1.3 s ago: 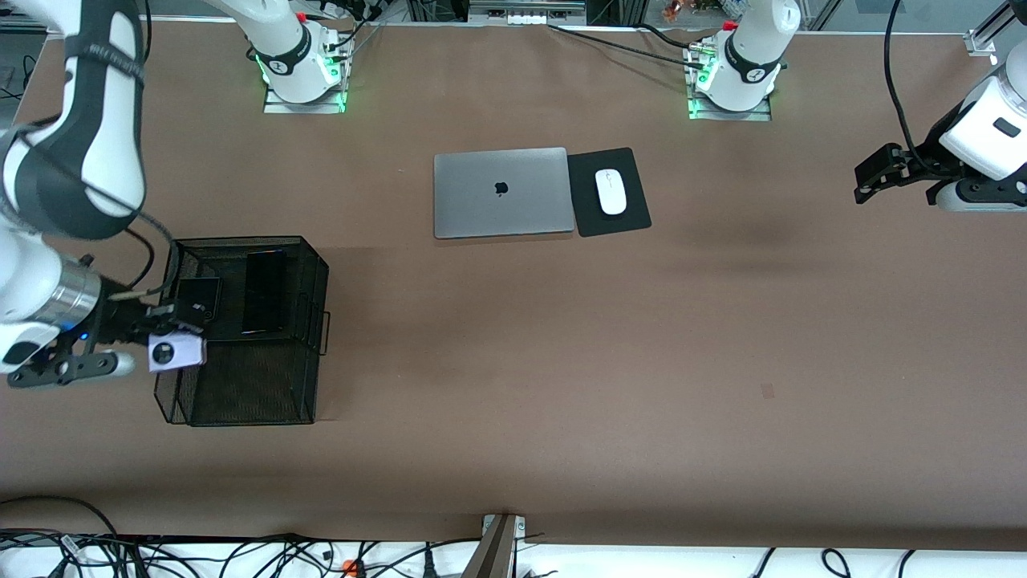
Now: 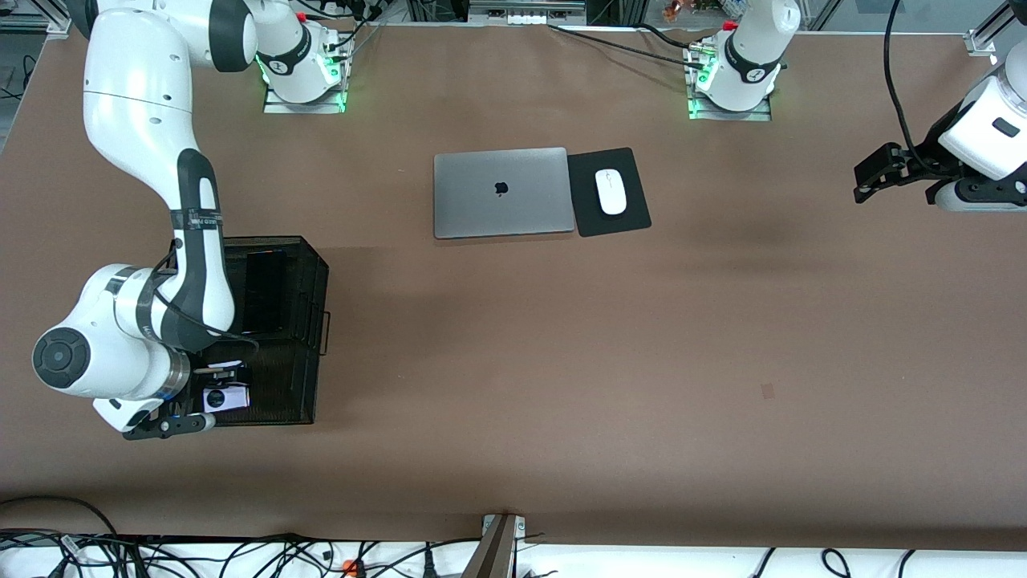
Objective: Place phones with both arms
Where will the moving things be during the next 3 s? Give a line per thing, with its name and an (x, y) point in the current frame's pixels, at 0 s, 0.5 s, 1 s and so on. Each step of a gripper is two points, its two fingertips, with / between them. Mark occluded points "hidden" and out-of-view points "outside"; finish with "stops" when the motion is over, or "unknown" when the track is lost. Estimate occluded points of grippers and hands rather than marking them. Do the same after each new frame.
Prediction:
robot's right gripper: (206, 386)/(246, 382) (196, 390)/(243, 386) (129, 343)/(186, 336) (63, 249)/(127, 242) (57, 192)/(122, 193) (47, 185)/(112, 187) (42, 184)/(107, 188)

